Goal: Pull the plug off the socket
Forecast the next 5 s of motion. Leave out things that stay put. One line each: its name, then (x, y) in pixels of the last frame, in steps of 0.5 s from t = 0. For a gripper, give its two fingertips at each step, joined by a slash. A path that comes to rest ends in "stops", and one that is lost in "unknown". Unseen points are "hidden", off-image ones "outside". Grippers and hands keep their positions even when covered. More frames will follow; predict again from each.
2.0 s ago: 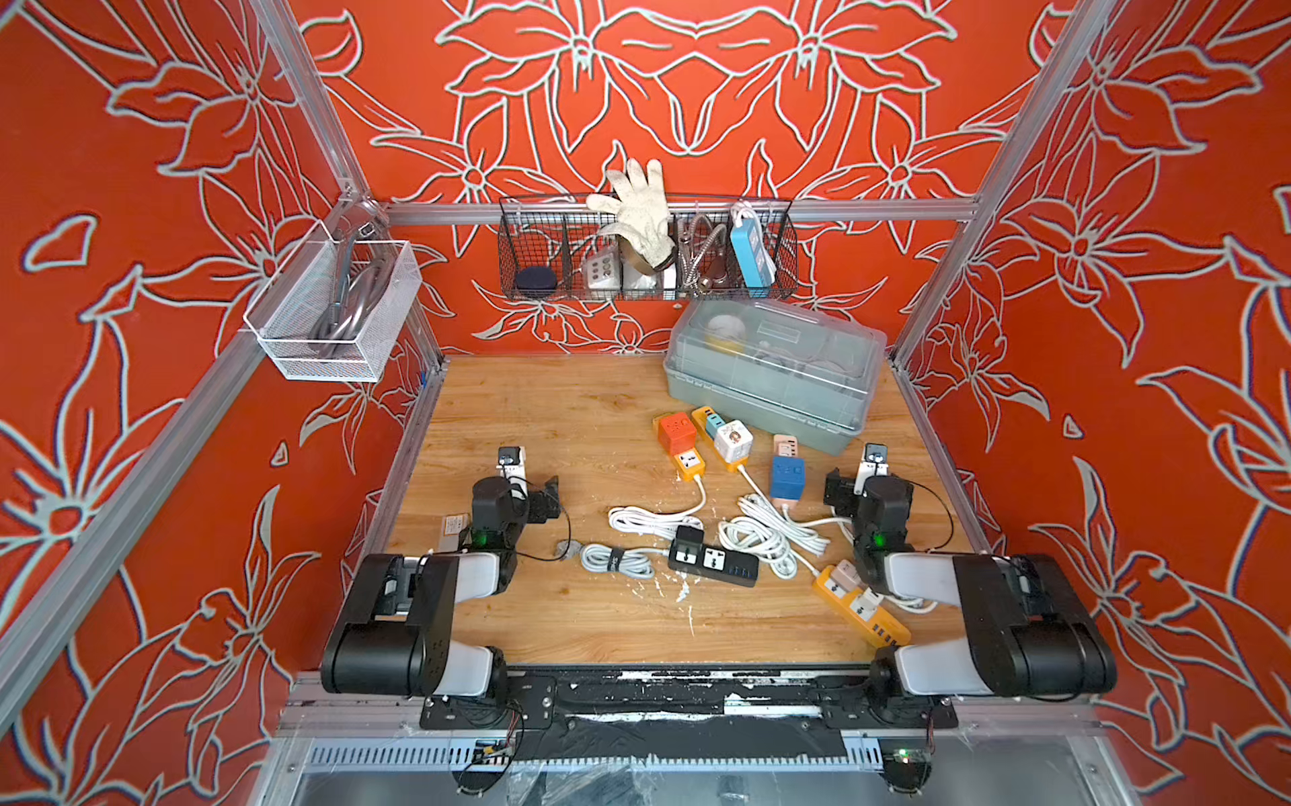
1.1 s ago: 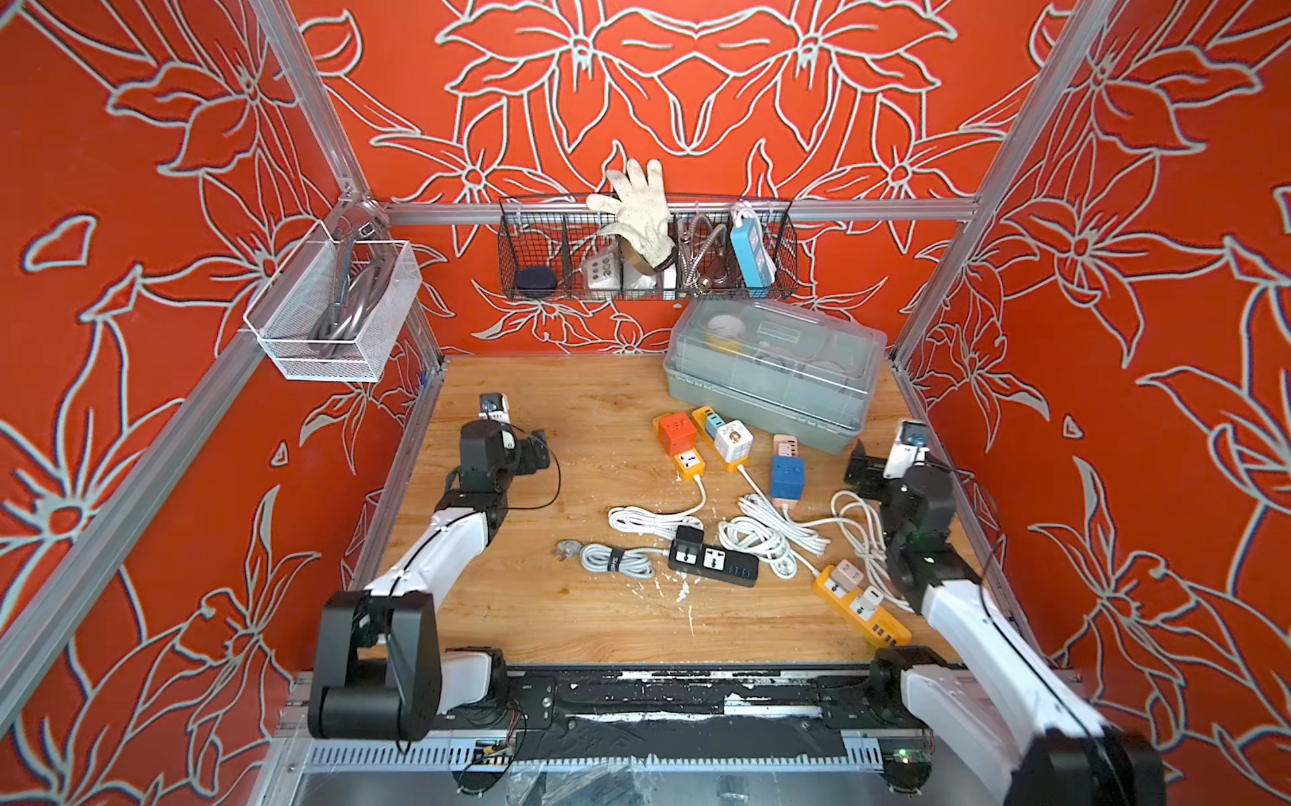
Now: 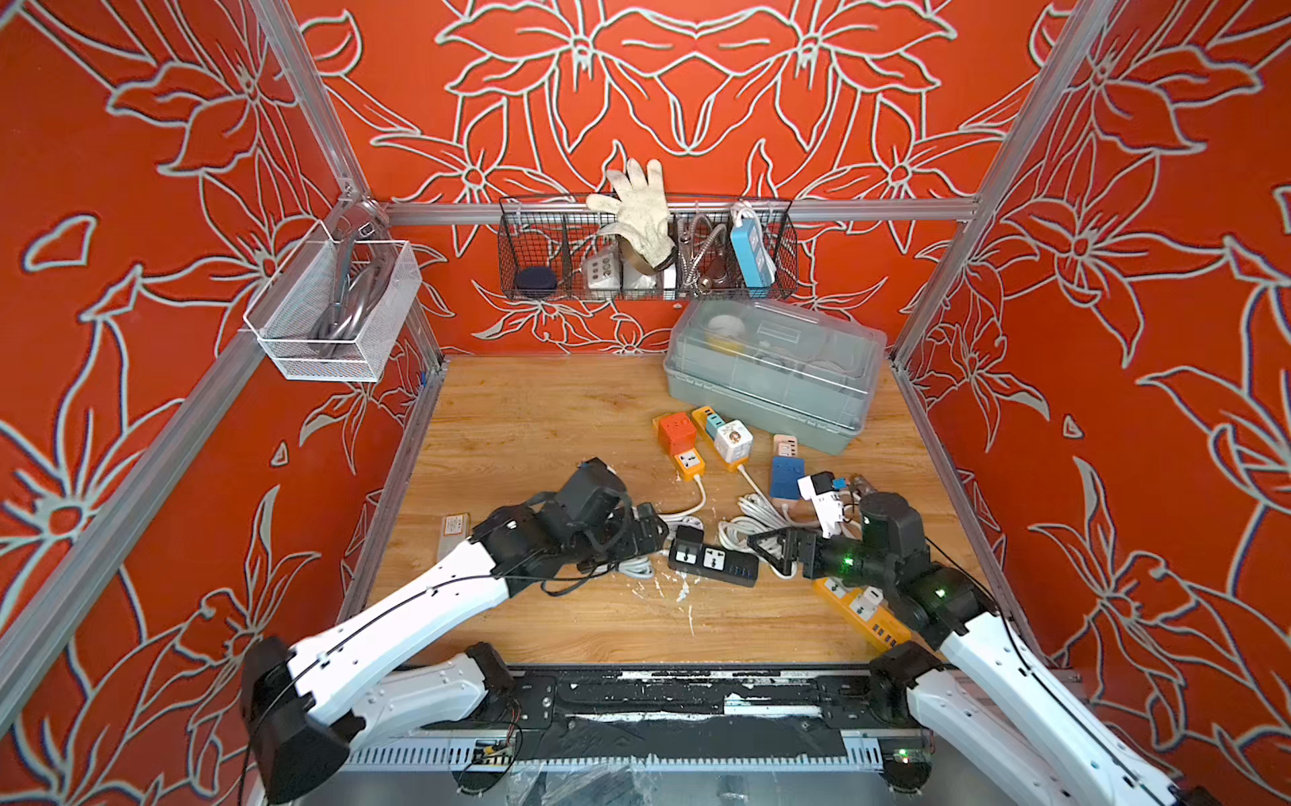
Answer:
black power strip: (714, 562) (714, 562) (714, 562) (714, 562) (714, 562) (714, 562) (711, 566) (706, 574) (692, 574) stops
bundled grey cord: (613, 560) (613, 560) (613, 560) (613, 560) (613, 560) (613, 560) (613, 561) (619, 544) (615, 532) stops
robot's left gripper: (617, 545)/(666, 528) (610, 531)/(656, 514) (595, 558)/(633, 528) (604, 578)/(632, 540) (610, 575)/(634, 536) (610, 575)/(634, 535) (606, 576)/(629, 536) (615, 582)/(635, 546) (630, 581)/(649, 552) (655, 565)/(669, 548) (660, 567)/(671, 555)
robot's right gripper: (749, 540)/(777, 538) (751, 542)/(777, 523) (710, 561)/(735, 523) (698, 555)/(719, 508) (690, 559)/(699, 513) (684, 553)/(689, 517) (676, 550)/(678, 536) (683, 532)/(694, 524) (676, 527)/(689, 522) stops

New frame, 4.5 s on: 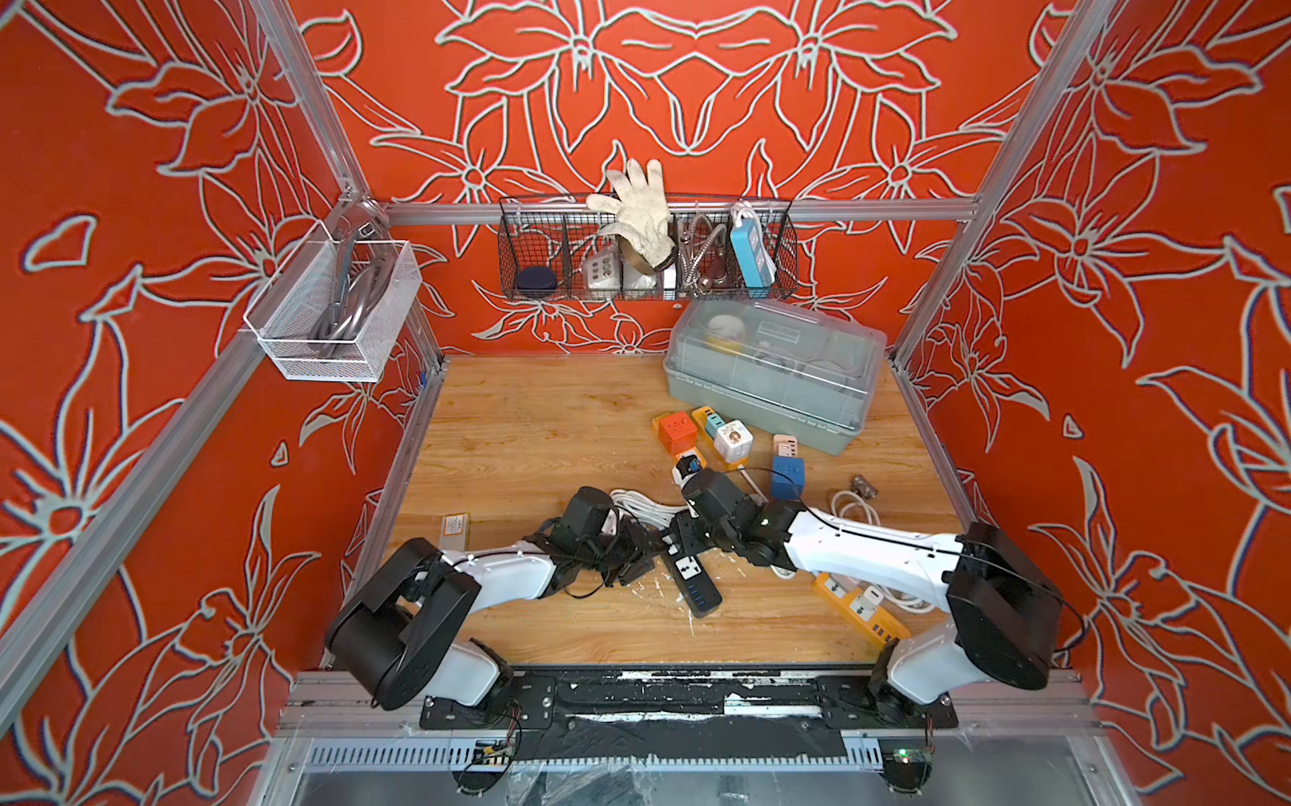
robot's left gripper: (655, 565)/(669, 548) (660, 567)/(671, 555) (662, 567)/(672, 555) (668, 564)/(678, 552) (671, 565)/(681, 553) (672, 564)/(683, 552) (675, 564)/(686, 552) (677, 564)/(688, 553) (673, 566)/(684, 554) (662, 566)/(676, 551) (624, 583)/(644, 564)
robot's right gripper: (672, 526)/(685, 521) (668, 528)/(681, 522) (673, 527)/(687, 522) (684, 526)/(698, 522) (688, 530)/(702, 526) (688, 530)/(702, 525) (694, 532)/(707, 527) (702, 527)/(715, 524) (688, 527)/(701, 523) stops

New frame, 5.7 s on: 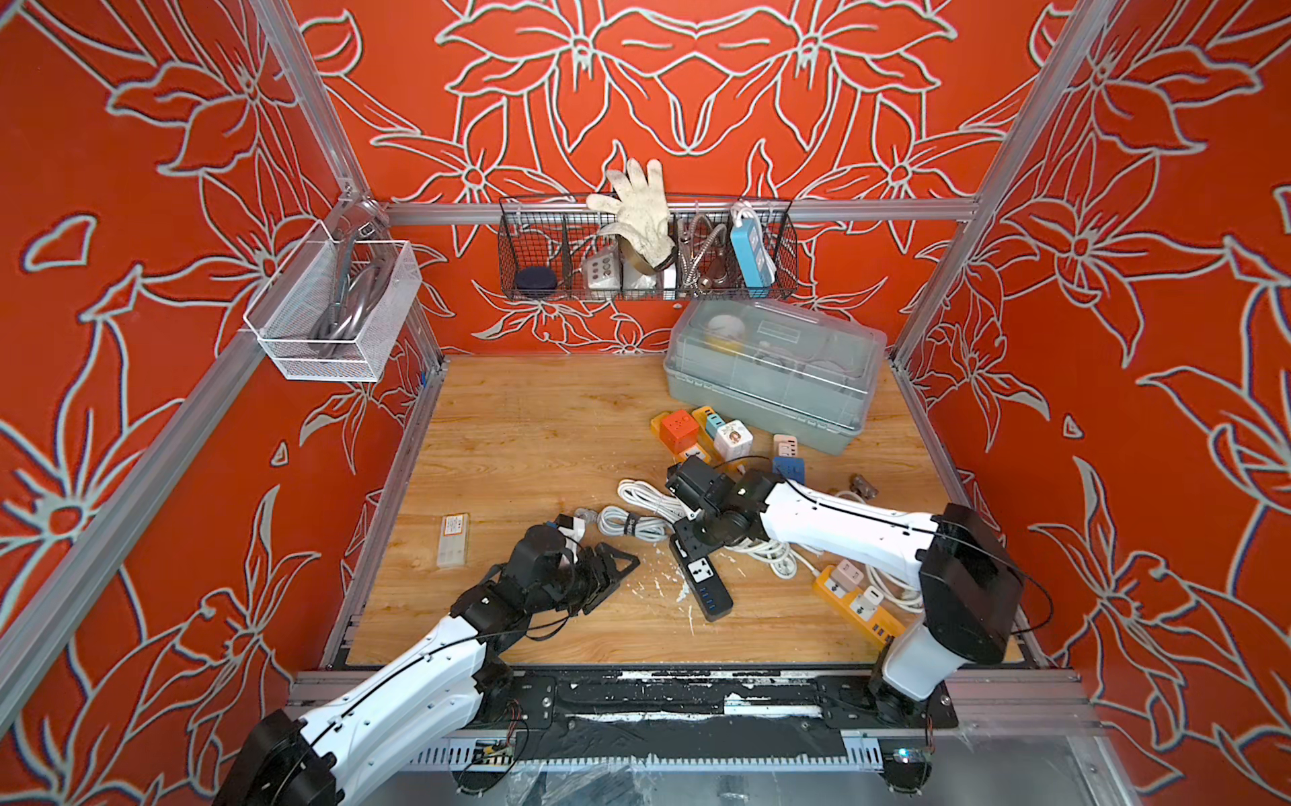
black power strip: (702, 574) (695, 570) (683, 569) (676, 570) stops
black plug adapter: (690, 532) (693, 528) (691, 526) (688, 526) (699, 519) (720, 508) (722, 509) (643, 509) (572, 464) (555, 457) (555, 457)
robot's left gripper: (620, 582)/(638, 562) (630, 583)/(649, 561) (660, 581)/(680, 562) (674, 584)/(689, 571) (681, 582)/(690, 573) (677, 581)/(692, 571) (608, 551)/(644, 540) (541, 531)/(583, 517) (525, 546)/(565, 531) (525, 552)/(565, 537) (565, 548)/(599, 530)
robot's right gripper: (682, 543)/(703, 533) (689, 539)/(703, 533) (691, 530)/(704, 530) (683, 527)/(695, 529) (690, 530)/(701, 533) (726, 512)/(737, 514) (726, 511)/(735, 514) (636, 509)/(645, 512) (567, 460)/(576, 464) (555, 440)/(577, 450) (658, 461)/(682, 455)

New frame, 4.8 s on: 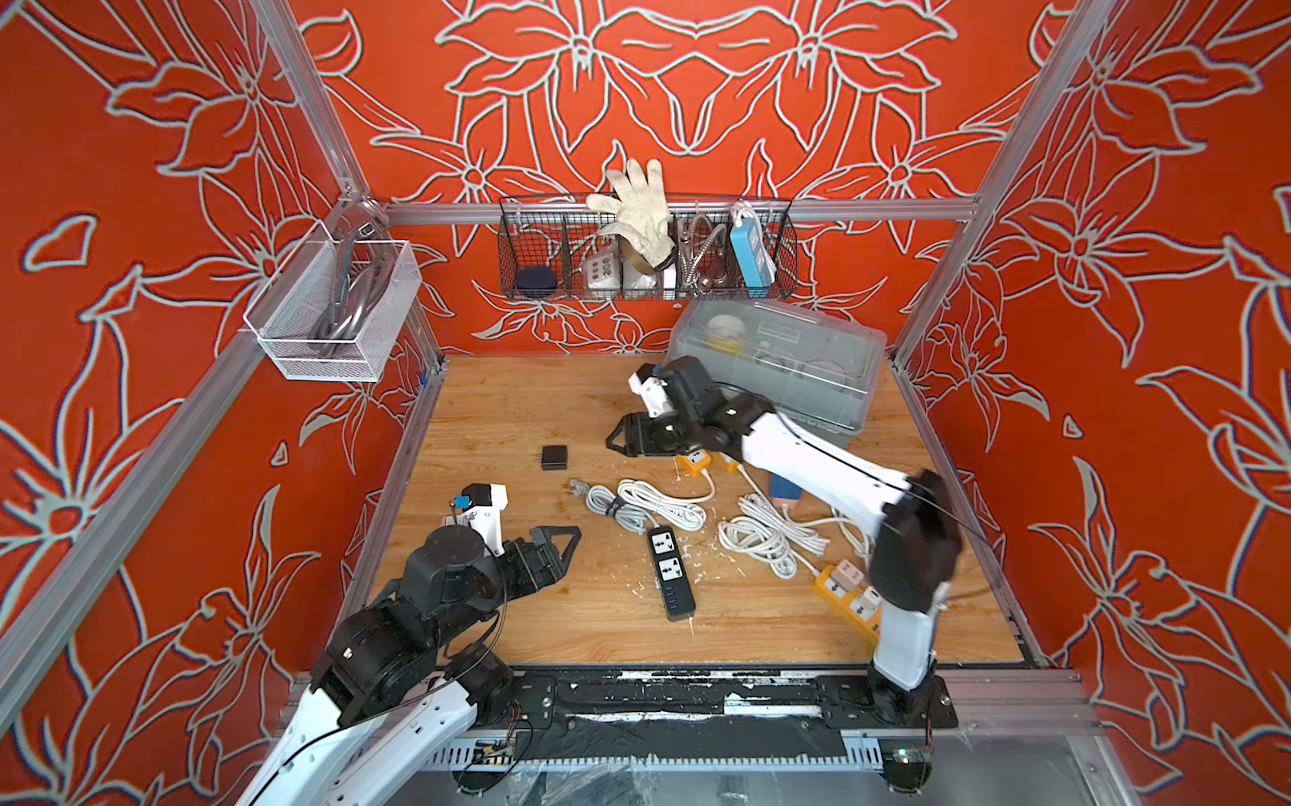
black power strip: (672, 572) (672, 572) (672, 572) (672, 572) (672, 572) (672, 576) (621, 631) (612, 640) stops
yellow-orange power strip: (682, 443) (682, 443) (682, 443) (682, 443) (682, 443) (678, 447) (661, 491) stops
red-orange cube plug: hidden (680, 429) (680, 429) (680, 429) (680, 429) (678, 431) (661, 469) stops
bundled grey cord: (615, 506) (615, 506) (615, 506) (615, 506) (615, 506) (611, 511) (558, 553) (547, 562) stops
bundled white cord: (662, 504) (662, 504) (662, 504) (662, 504) (662, 504) (654, 511) (605, 557) (592, 562) stops
robot's left gripper: (543, 545)/(579, 530) (604, 552)/(633, 529) (604, 565)/(633, 538) (583, 570)/(614, 544) (572, 569)/(604, 545) (566, 561)/(600, 540) (553, 564)/(586, 544) (538, 569)/(571, 550) (591, 558)/(627, 539) (590, 543)/(630, 518) (556, 537)/(600, 515)
robot's right gripper: (606, 444)/(630, 444) (741, 518)/(766, 515) (725, 526)/(750, 523) (706, 488)/(732, 492) (703, 493)/(725, 500) (697, 506)/(701, 508) (652, 557)/(654, 560) (643, 534)/(659, 541) (733, 493)/(757, 498) (681, 482)/(711, 482) (645, 458)/(693, 461)

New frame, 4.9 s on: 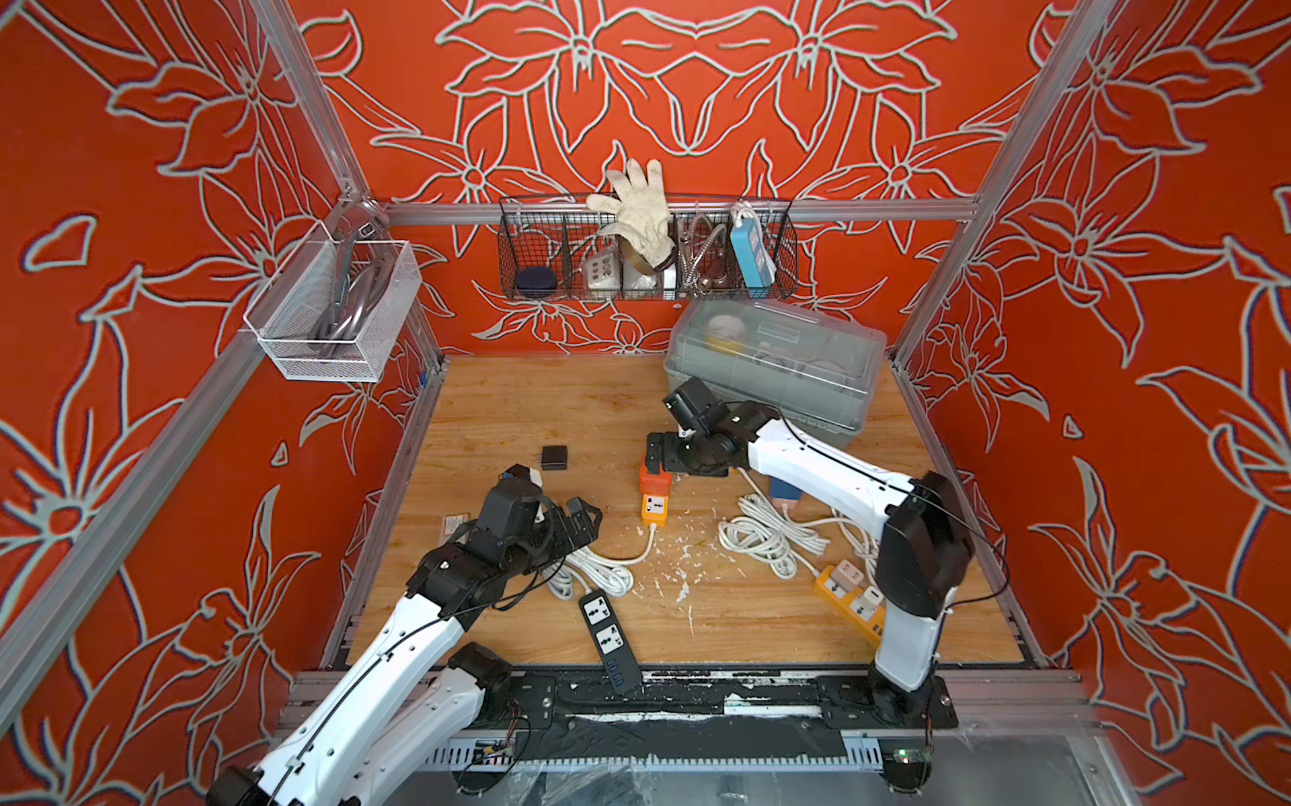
yellow-orange power strip: (656, 494) (656, 492) (661, 493) (684, 497) (686, 496) (683, 494) (681, 494) (680, 494) (682, 498) (684, 506) (687, 507)
red-orange cube plug: (656, 472) (656, 472) (661, 475) (686, 479) (688, 478) (685, 478) (683, 477) (682, 476) (682, 480) (686, 490) (689, 493)
bundled white cord: (591, 562) (591, 562) (593, 562) (621, 564) stops
robot's left gripper: (557, 536)/(600, 513) (547, 539)/(592, 521) (545, 542)/(591, 525) (600, 546)/(634, 527) (658, 519)/(672, 505) (669, 529)/(680, 516) (666, 531)/(673, 520) (664, 529)/(671, 518) (666, 533)/(673, 523) stops
robot's right gripper: (648, 461)/(695, 463) (640, 461)/(686, 463) (646, 467)/(677, 465) (667, 474)/(698, 471) (670, 470)/(700, 468) (665, 469)/(694, 469) (661, 471)/(691, 471) (664, 464)/(694, 465) (668, 468)/(698, 469) (668, 478)/(699, 478) (672, 481)/(703, 483)

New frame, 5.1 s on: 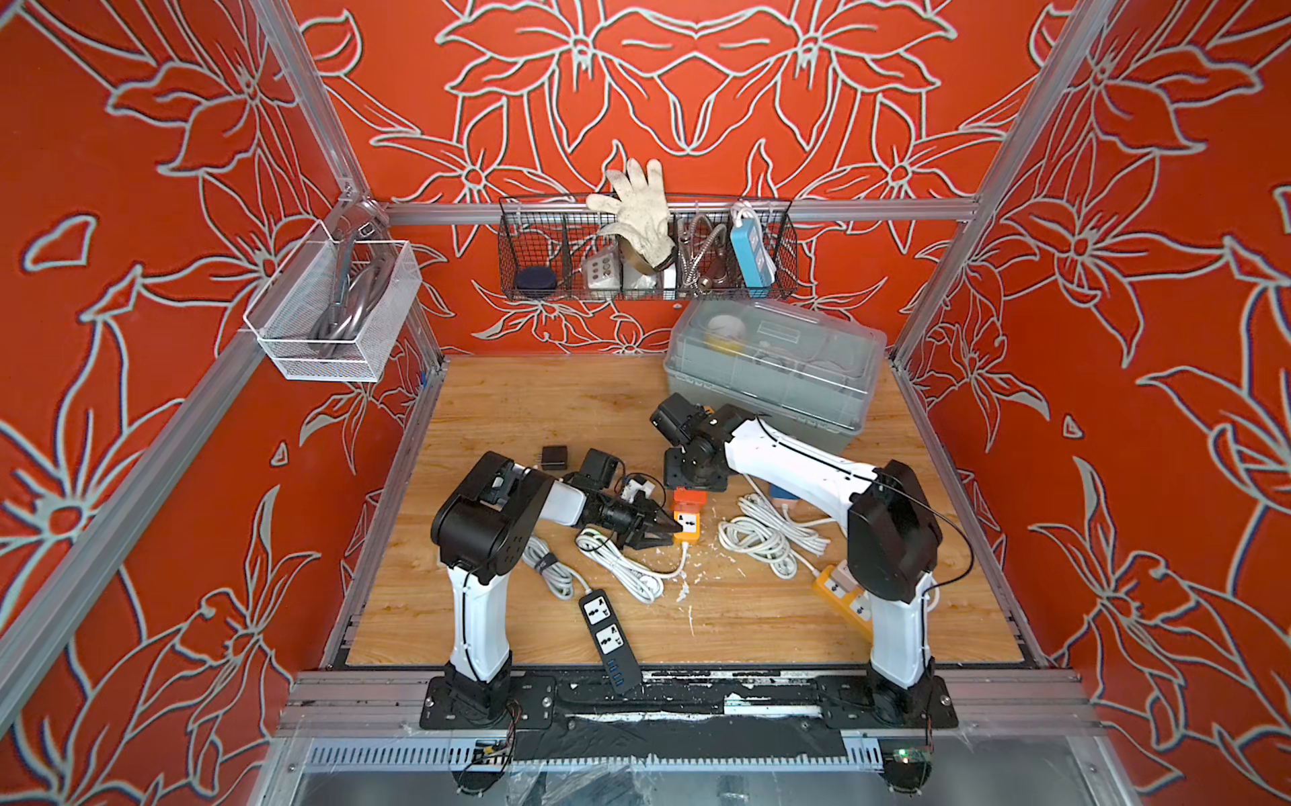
red-orange cube plug: (690, 494) (706, 486) (744, 469) (682, 470) (626, 467) (590, 462) stops
robot's left gripper: (671, 542)/(678, 532) (668, 534)/(675, 523) (653, 515)/(672, 495) (544, 499)/(589, 487) (507, 517)/(558, 500) (506, 533)/(555, 514) (521, 526)/(568, 512) (596, 540)/(624, 519) (643, 588)/(683, 574) (631, 603)/(680, 599) (598, 603)/(650, 599)
robot's right gripper: (672, 480)/(703, 482) (690, 474)/(722, 479) (730, 453)/(760, 463) (681, 445)/(693, 457) (620, 440)/(635, 453) (584, 448)/(604, 461) (596, 433)/(635, 441) (740, 493)/(784, 481) (766, 542)/(809, 542) stops

